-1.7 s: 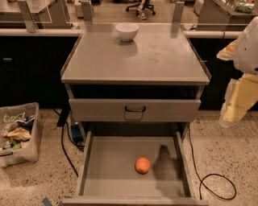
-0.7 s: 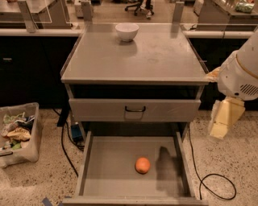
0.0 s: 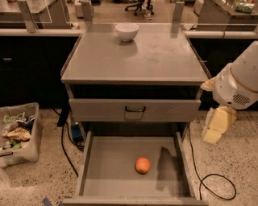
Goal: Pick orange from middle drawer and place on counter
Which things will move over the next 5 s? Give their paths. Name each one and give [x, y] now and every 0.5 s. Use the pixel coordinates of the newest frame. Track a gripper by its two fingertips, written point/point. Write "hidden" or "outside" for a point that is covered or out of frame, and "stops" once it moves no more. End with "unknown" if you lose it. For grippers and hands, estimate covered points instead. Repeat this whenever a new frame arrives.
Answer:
robot gripper: [208, 144]/[201, 86] [188, 150]/[190, 101] [182, 153]/[189, 108] [183, 156]/[191, 115] [177, 161]/[185, 123] [171, 164]/[177, 129] [167, 166]/[173, 132] [163, 170]/[168, 136] [159, 173]/[165, 140] [155, 175]/[161, 142] [149, 174]/[157, 142]

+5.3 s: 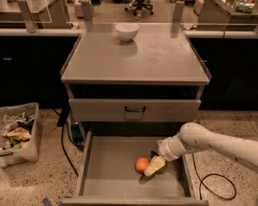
orange: [143, 165] [143, 165] [143, 165] [143, 165] [143, 165] [143, 165] [143, 165] [143, 165] [143, 165] [141, 162] [138, 156]
robot gripper: [147, 174]/[157, 142] [143, 178]/[152, 146] [138, 182]/[147, 150] [137, 182]/[145, 153] [136, 178]/[146, 155] [136, 178]/[146, 155] [135, 176]/[144, 157] [137, 172]/[142, 158] [137, 171]/[142, 158] [136, 167]/[140, 154] [133, 161]/[138, 148]

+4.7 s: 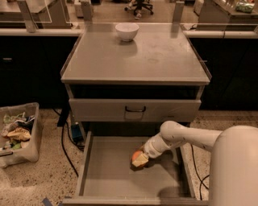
orange: [139, 159] [138, 154] [138, 152] [138, 152] [141, 149] [146, 143] [151, 137] [152, 134] [160, 116] [168, 95] [170, 80]
robot gripper: [134, 164]/[139, 151] [133, 159]/[137, 147] [133, 158]/[137, 145] [134, 159]/[138, 145] [137, 155]/[141, 140] [141, 150]/[146, 134] [145, 144]/[151, 127] [146, 141]/[152, 124] [155, 122]/[160, 105] [163, 101]/[167, 84] [166, 85]/[168, 70]

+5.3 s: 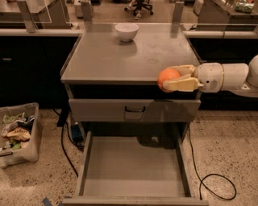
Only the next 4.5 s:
orange: [169, 80] [164, 70] [146, 62] [131, 55] [130, 50] [130, 55] [131, 57] [130, 57] [130, 57] [126, 60]
robot gripper: [165, 85]/[168, 70] [159, 75]/[163, 60] [141, 66]/[145, 52] [126, 59]/[130, 47] [125, 54]/[129, 41] [126, 59]/[130, 47] [125, 60]/[131, 49] [125, 60]/[130, 49] [125, 60]/[130, 49] [128, 65]/[134, 45]

